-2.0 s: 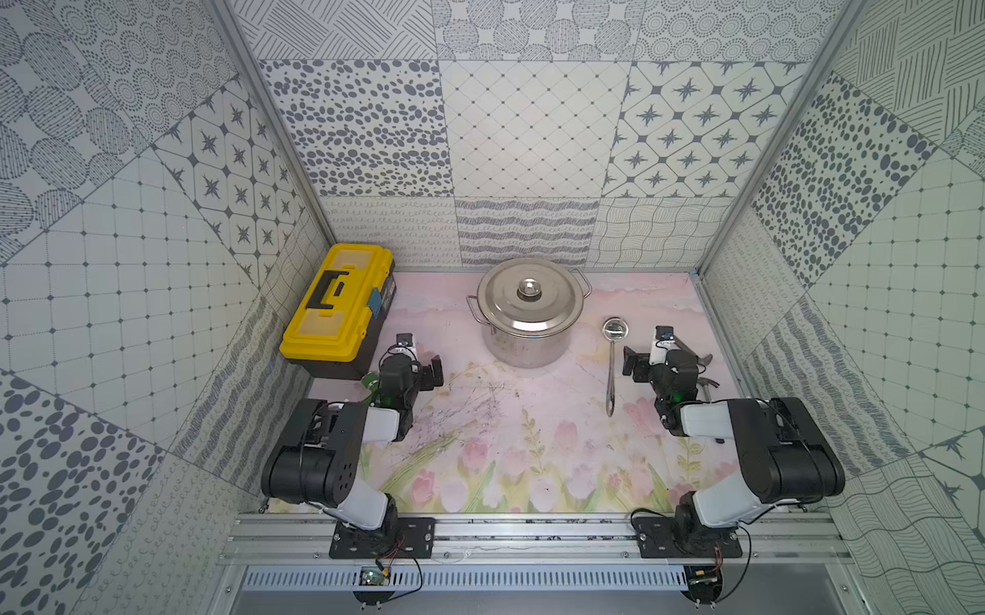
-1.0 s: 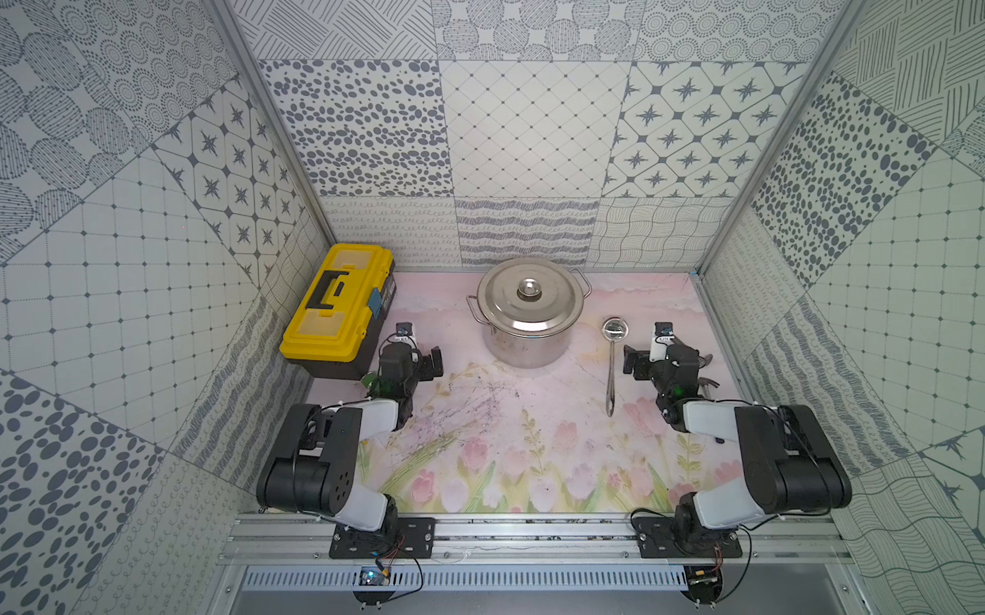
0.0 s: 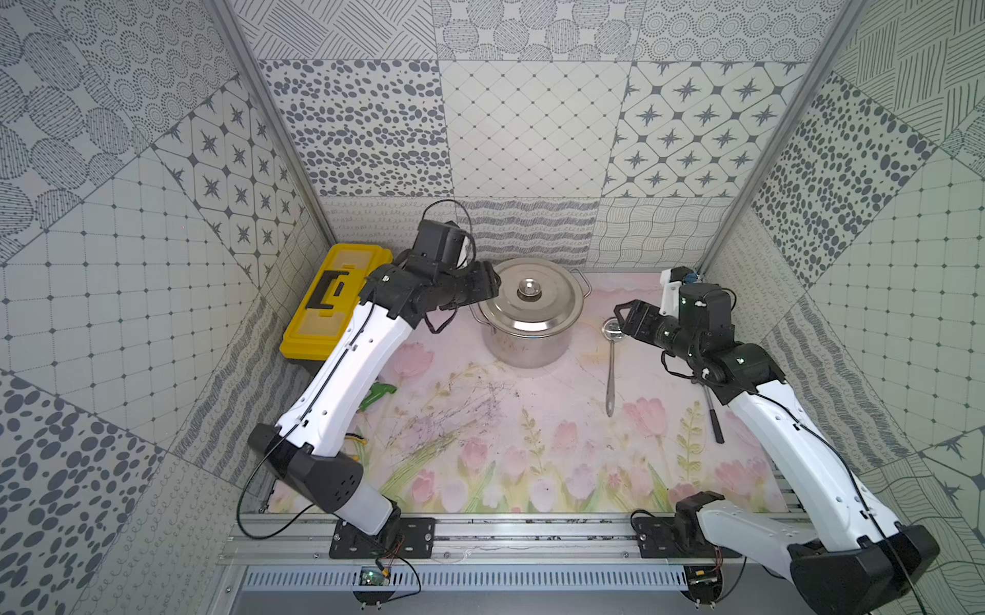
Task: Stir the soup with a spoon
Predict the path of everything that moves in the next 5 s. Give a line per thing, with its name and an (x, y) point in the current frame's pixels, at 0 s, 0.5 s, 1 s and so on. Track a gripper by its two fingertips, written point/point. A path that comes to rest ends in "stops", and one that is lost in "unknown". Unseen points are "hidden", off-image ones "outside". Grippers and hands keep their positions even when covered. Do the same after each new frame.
steel pot lid: (529, 295) (529, 295) (529, 295) (529, 295) (529, 295) (529, 295) (529, 295) (531, 295) (534, 295) (533, 287) (512, 324)
robot's left gripper: (474, 290)/(500, 282) (521, 309)/(552, 307) (520, 306)/(554, 309) (523, 294)/(555, 298) (515, 284)/(546, 286) (517, 285)/(547, 286) (521, 286)/(546, 286) (522, 285)/(544, 286) (524, 282)/(546, 283) (521, 271)/(545, 272) (494, 300)/(521, 304)
robot's right gripper: (615, 309)/(639, 318) (592, 330)/(622, 339) (592, 346)/(624, 356) (592, 351)/(623, 362) stops

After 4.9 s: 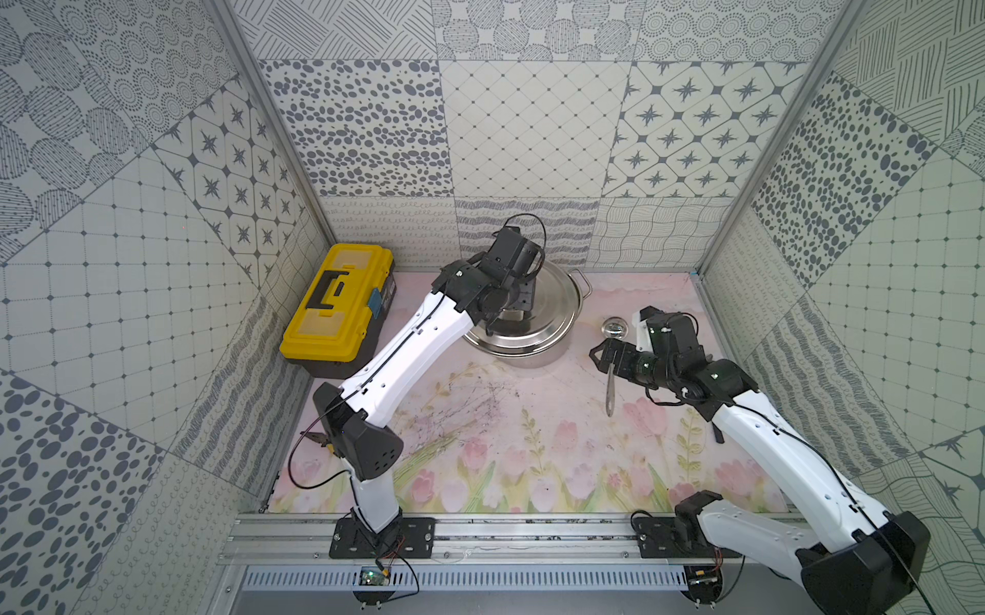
steel pot lid: (519, 304) (483, 404) (493, 425) (503, 435) stops
robot's left gripper: (501, 287)/(528, 290) (465, 379)/(493, 383) (472, 419)/(498, 424) (490, 415)/(515, 420) (497, 417)/(520, 421) (499, 420)/(522, 423) (494, 397)/(535, 401) (485, 387)/(529, 389) (472, 394)/(517, 393) (477, 390)/(522, 390) (478, 387)/(524, 387)
robot's right gripper: (590, 354)/(623, 366) (592, 349)/(625, 362) (593, 344)/(626, 358) (595, 343)/(627, 357) (594, 350)/(626, 365) (593, 362)/(626, 376) (596, 358)/(627, 372) (601, 353)/(624, 361) (604, 360)/(620, 365) (607, 361)/(620, 365) (613, 363)/(616, 364)

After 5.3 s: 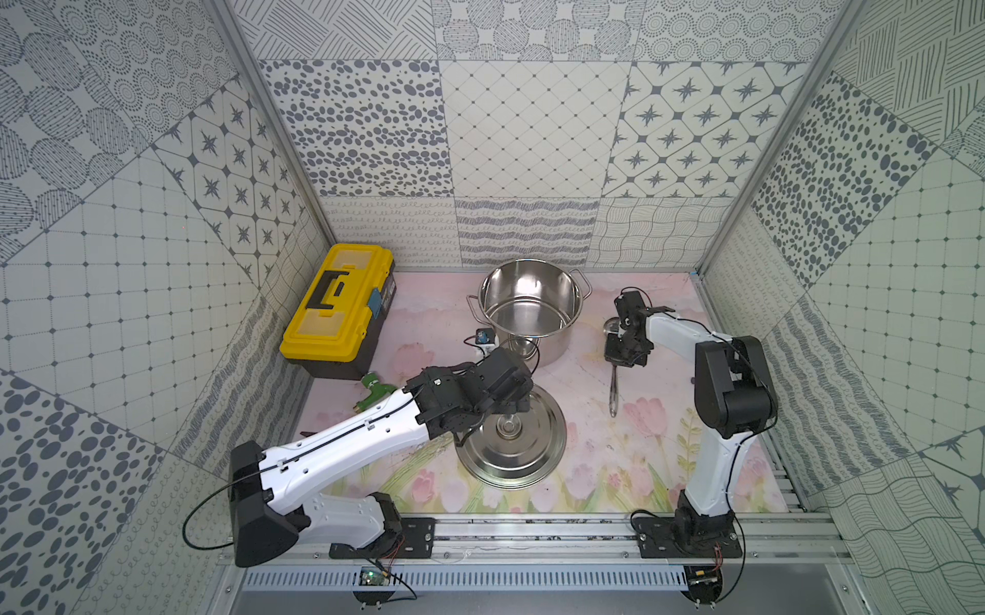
steel ladle: (616, 361) (618, 364) (623, 374) (627, 377) (626, 379) (627, 379) (628, 378) (630, 377) (628, 375) (630, 366) (632, 351)
robot's left gripper: (478, 386)/(523, 386) (488, 380)/(533, 381) (505, 371)/(549, 373) (504, 375)/(548, 377) (501, 377)/(545, 379) (497, 377)/(541, 378) (494, 377)/(539, 378) (495, 377)/(539, 379) (495, 377)/(539, 378) (496, 375)/(540, 377) (533, 371)/(572, 370)
robot's right gripper: (612, 363)/(616, 364) (619, 355)/(620, 355) (619, 359)/(620, 360) (623, 365)/(636, 371) (620, 372)/(642, 381) (623, 375)/(641, 382) (631, 376)/(635, 377) (631, 372)/(633, 373) (629, 370)/(630, 371) (631, 360)/(632, 361) (633, 345)/(634, 346)

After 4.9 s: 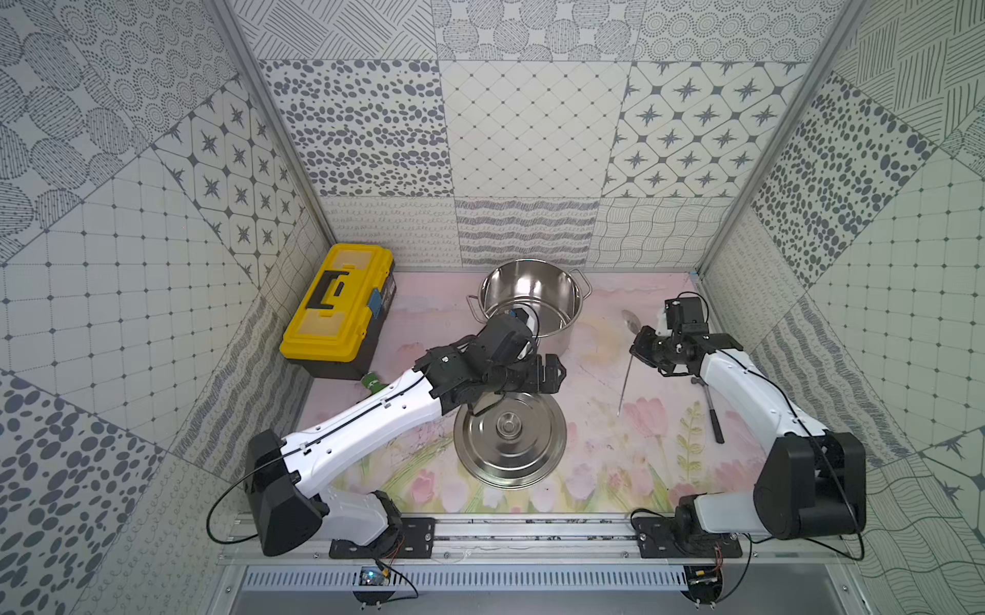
steel ladle: (631, 358) (630, 325) (620, 298) (603, 282) (580, 283) (575, 278) (569, 278) (557, 266) (530, 242) (507, 245) (498, 249)
robot's left gripper: (524, 373)/(565, 373) (559, 361)/(590, 353) (580, 349)/(597, 331) (597, 325)/(602, 301) (602, 313)/(602, 298) (588, 306)/(587, 292) (589, 300)/(588, 295) (583, 293)/(583, 292) (562, 259)/(562, 258) (535, 252)/(535, 252) (526, 253)/(526, 252)
robot's right gripper: (632, 350)/(633, 351) (636, 321)/(637, 322) (630, 286)/(630, 287) (609, 275)/(609, 276) (582, 276)/(582, 277) (581, 270)/(580, 272) (570, 270)/(569, 271) (578, 248)/(568, 274) (564, 247)/(563, 267) (548, 274)/(550, 287) (537, 286)/(538, 295)

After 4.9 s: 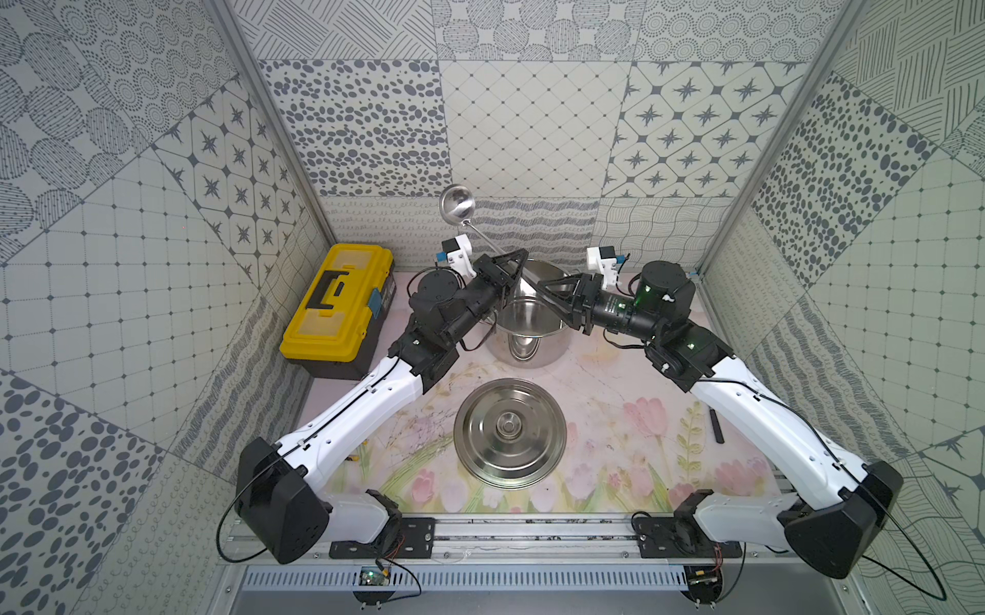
steel ladle: (499, 249) (496, 250) (494, 251) (492, 254) (502, 249) (542, 207) (543, 255) (523, 304) (516, 308) stops
robot's left gripper: (527, 253)/(527, 252) (523, 252)/(523, 251) (522, 252)/(522, 251) (519, 254)/(520, 253) (517, 268)/(518, 238) (480, 296)/(488, 263) (451, 311)/(483, 287) (440, 331)/(477, 312) (438, 337)/(473, 319) (440, 340)/(474, 321) (444, 346)/(477, 326)
robot's right gripper: (537, 286)/(539, 297) (537, 283)/(538, 290) (533, 283)/(533, 289) (532, 283)/(533, 285) (537, 282)/(537, 284) (584, 228)/(585, 229) (576, 277)/(578, 276) (557, 312)/(558, 310) (546, 325)/(547, 323) (537, 332)/(538, 330) (535, 318)/(536, 317)

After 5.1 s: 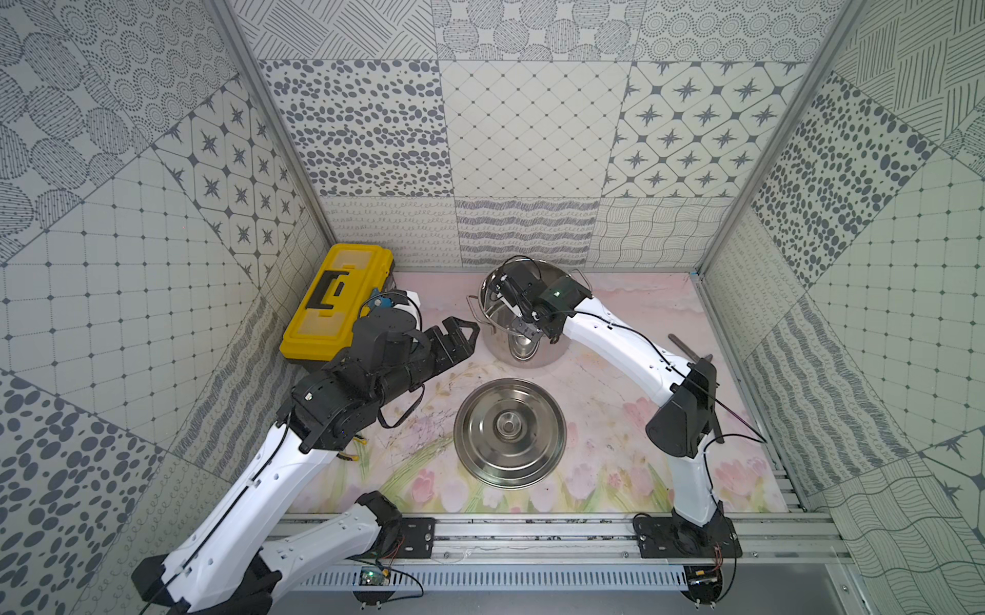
steel ladle: (509, 306) (522, 304) (536, 307) (523, 313) (515, 305) (528, 296) (541, 303) (534, 309) (523, 304) (521, 299) (538, 298)
robot's left gripper: (445, 347)/(477, 327) (449, 351)/(481, 331) (457, 349)/(489, 329) (461, 349)/(492, 329) (457, 351)/(488, 330) (455, 350)/(488, 329) (466, 326)/(501, 309) (470, 313)/(506, 296) (464, 314)/(500, 296) stops
robot's right gripper: (536, 314)/(537, 313) (554, 308)/(556, 307) (573, 324)/(574, 322) (554, 333)/(556, 331) (526, 310)/(528, 309) (550, 297)/(551, 295) (572, 316)/(573, 315) (557, 332)/(558, 331) (532, 316)/(534, 314) (540, 302)/(542, 301) (558, 310)/(560, 308)

